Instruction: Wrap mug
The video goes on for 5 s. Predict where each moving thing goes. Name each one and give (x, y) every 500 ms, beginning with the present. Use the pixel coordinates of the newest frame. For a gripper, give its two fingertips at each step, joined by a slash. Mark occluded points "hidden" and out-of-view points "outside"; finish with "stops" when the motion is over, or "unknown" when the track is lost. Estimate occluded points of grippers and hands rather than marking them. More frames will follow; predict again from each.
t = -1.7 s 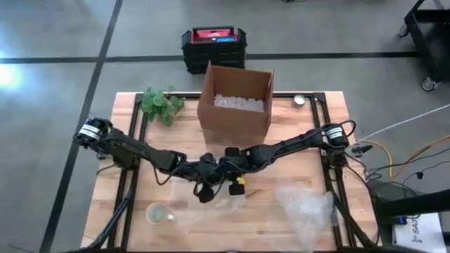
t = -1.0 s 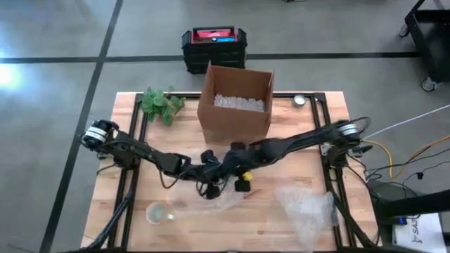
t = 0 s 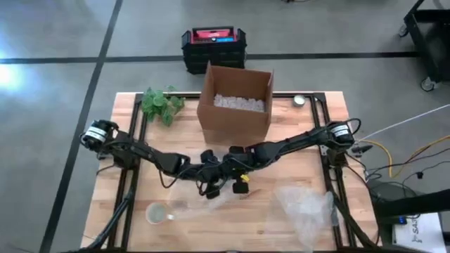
clear bubble wrap sheet: (207, 183) (206, 181) (205, 180) (205, 177) (207, 176) (205, 176) (205, 176) (206, 175) stops
left gripper: (224, 181)/(225, 176) (223, 180)/(224, 176) (222, 180)/(223, 176) (222, 179)/(223, 174) (222, 179)/(223, 174) (222, 179)/(223, 174) (222, 179)/(223, 174) (222, 179)/(223, 174) (222, 178)/(223, 174) (222, 178)/(223, 173) (216, 176)/(218, 171)
right gripper: (225, 178)/(224, 174) (225, 173)/(224, 169) (225, 168)/(224, 165) (221, 172)/(219, 169) (229, 167)/(226, 162) (223, 174)/(221, 169) (222, 172)/(220, 168) (227, 170)/(224, 166) (222, 171)/(221, 167) (231, 170)/(228, 164) (238, 175)/(237, 168)

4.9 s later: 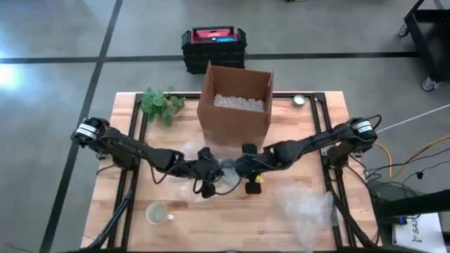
clear bubble wrap sheet: (208, 173) (207, 174) (207, 174) (210, 174) (217, 172) (223, 169) (228, 166) (230, 164) (230, 165) stops
left gripper: (220, 179)/(222, 173) (198, 168)/(199, 161) (184, 164)/(184, 156) (183, 166)/(184, 159) (190, 163)/(191, 160) (212, 164)/(213, 161) (229, 168)/(230, 165) (236, 170)/(237, 167) (235, 170)/(235, 168) (233, 171)/(234, 168) (227, 168)/(229, 162)
right gripper: (237, 174)/(236, 167) (244, 181)/(243, 173) (248, 185)/(246, 178) (245, 184)/(243, 178) (240, 180)/(239, 177) (238, 178)/(237, 176) (237, 179)/(236, 177) (235, 179)/(235, 176) (232, 175)/(231, 172) stops

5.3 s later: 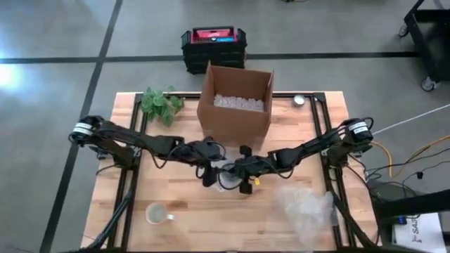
clear bubble wrap sheet: (228, 168) (227, 168) (226, 169) (229, 171) (230, 173) (231, 174) (231, 174) stops
left gripper: (222, 165)/(225, 157) (205, 163)/(206, 155) (208, 166)/(210, 160) (223, 172)/(225, 164) (230, 173)/(230, 166) (231, 172)/(231, 169) (230, 171)/(231, 168) (230, 171)/(231, 168) (231, 171)/(232, 167) (226, 169)/(230, 165) (222, 181)/(224, 177)

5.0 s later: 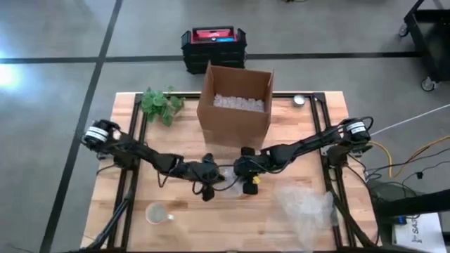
left gripper: (222, 181)/(224, 177) (237, 184)/(238, 179) (233, 180)/(234, 175) (229, 176)/(231, 171) (232, 174)/(233, 170) stops
right gripper: (235, 173)/(234, 169) (235, 172)/(234, 168) (234, 172)/(234, 167) (234, 171)/(233, 167) (233, 171)/(233, 167) (235, 169)/(233, 164) (234, 163)/(232, 157) (235, 172)/(234, 165) stops

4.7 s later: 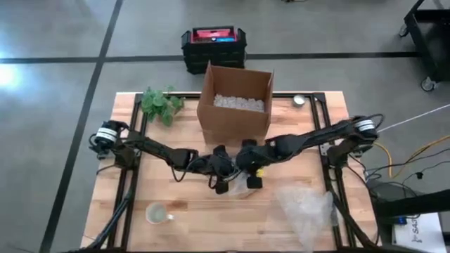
left gripper: (234, 174)/(235, 170) (234, 174)/(235, 170) (234, 174)/(235, 170) (233, 174)/(234, 170) (224, 176)/(227, 170) (232, 180)/(233, 171) (238, 177)/(239, 173) (236, 178)/(237, 174) (228, 182)/(229, 177) (221, 184)/(223, 179) (224, 182)/(225, 177)

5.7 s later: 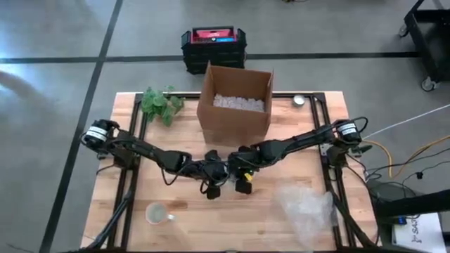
blue-gray mug: (233, 176) (233, 176) (233, 176) (233, 176) (231, 176) (230, 177) (228, 177) (227, 177) stops

